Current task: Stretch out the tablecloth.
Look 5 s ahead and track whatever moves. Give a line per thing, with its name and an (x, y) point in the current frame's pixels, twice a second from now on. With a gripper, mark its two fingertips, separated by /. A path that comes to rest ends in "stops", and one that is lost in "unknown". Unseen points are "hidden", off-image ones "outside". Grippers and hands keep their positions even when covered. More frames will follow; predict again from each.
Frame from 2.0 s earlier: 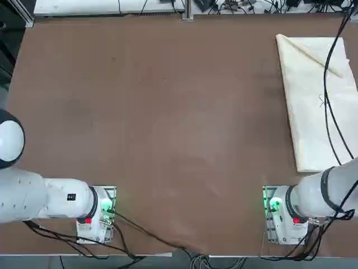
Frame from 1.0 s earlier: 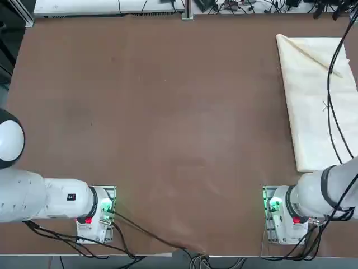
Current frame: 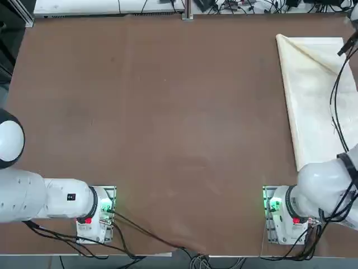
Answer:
right gripper: (338, 55)/(351, 54) (337, 62)/(349, 63) (338, 65)/(348, 69) (346, 64)/(352, 76) (341, 67)/(347, 80) (339, 68)/(344, 80) (338, 70)/(341, 77) (336, 70)/(337, 74) (325, 70)/(327, 73) (306, 67)/(307, 69) (286, 63)/(288, 65)

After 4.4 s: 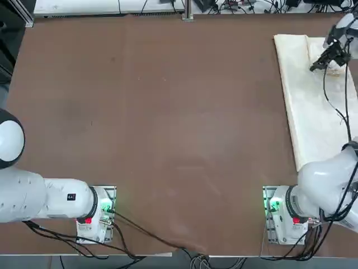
cream tablecloth: (321, 104) (319, 103) (317, 102) (315, 102) (313, 101) (309, 100) (305, 101) (301, 101) (299, 101) (296, 101) (294, 101)
right gripper: (310, 68)/(312, 71) (291, 64)/(293, 66) (272, 60)/(274, 62) (256, 56)/(257, 58) (247, 52)/(249, 55) (240, 44)/(242, 47) (235, 39)/(237, 42) (231, 36)/(232, 40) (227, 35)/(228, 39) (222, 34)/(223, 38) (218, 34)/(218, 38)

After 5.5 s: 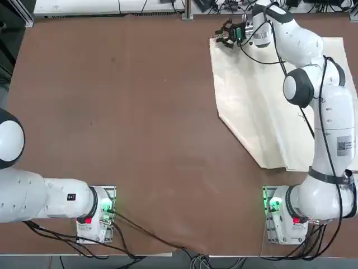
right gripper: (215, 32)/(216, 40) (213, 29)/(215, 42) (213, 25)/(216, 43) (219, 39)/(227, 52) (228, 58)/(238, 67) (227, 70)/(235, 79) (226, 83)/(232, 91) (224, 98)/(230, 108) (220, 116)/(228, 129) (222, 122)/(227, 137) (223, 126)/(228, 140)

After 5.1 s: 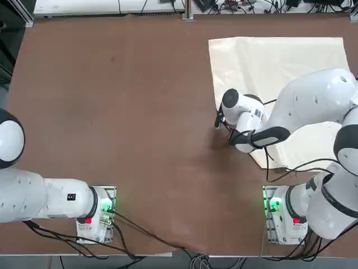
cream tablecloth: (292, 101) (292, 101) (292, 101) (293, 100) (296, 99) (298, 98) (300, 97) stops
right gripper: (223, 127)/(228, 140) (224, 128)/(228, 138) (227, 127)/(229, 131) (230, 118)/(232, 121) (240, 102)/(242, 105) (252, 93)/(254, 95) (264, 87)/(266, 90) (272, 82)/(275, 85) (272, 81)/(275, 83) (272, 84)/(279, 84) (269, 86)/(280, 87)

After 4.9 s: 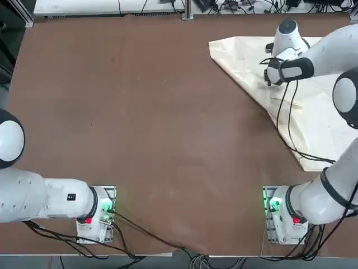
right gripper: (269, 85)/(280, 86) (267, 87)/(279, 89) (268, 87)/(280, 89) (270, 87)/(280, 89) (271, 87)/(280, 89) (274, 87)/(280, 88) (276, 87)/(281, 88) (278, 85)/(282, 85) (278, 79)/(283, 79) (272, 75)/(282, 76) (270, 75)/(281, 76)

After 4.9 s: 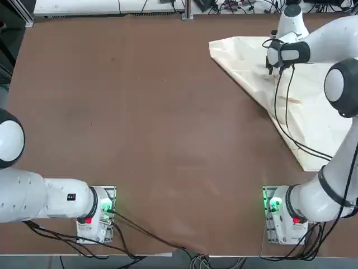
right gripper: (270, 75)/(281, 75) (270, 77)/(280, 77) (271, 78)/(281, 79) (272, 79)/(282, 80) (273, 79)/(282, 80) (275, 79)/(281, 80) (277, 80)/(280, 80) (274, 80)/(276, 80) (268, 79)/(271, 80) (262, 79)/(265, 80) (254, 86)/(257, 88)

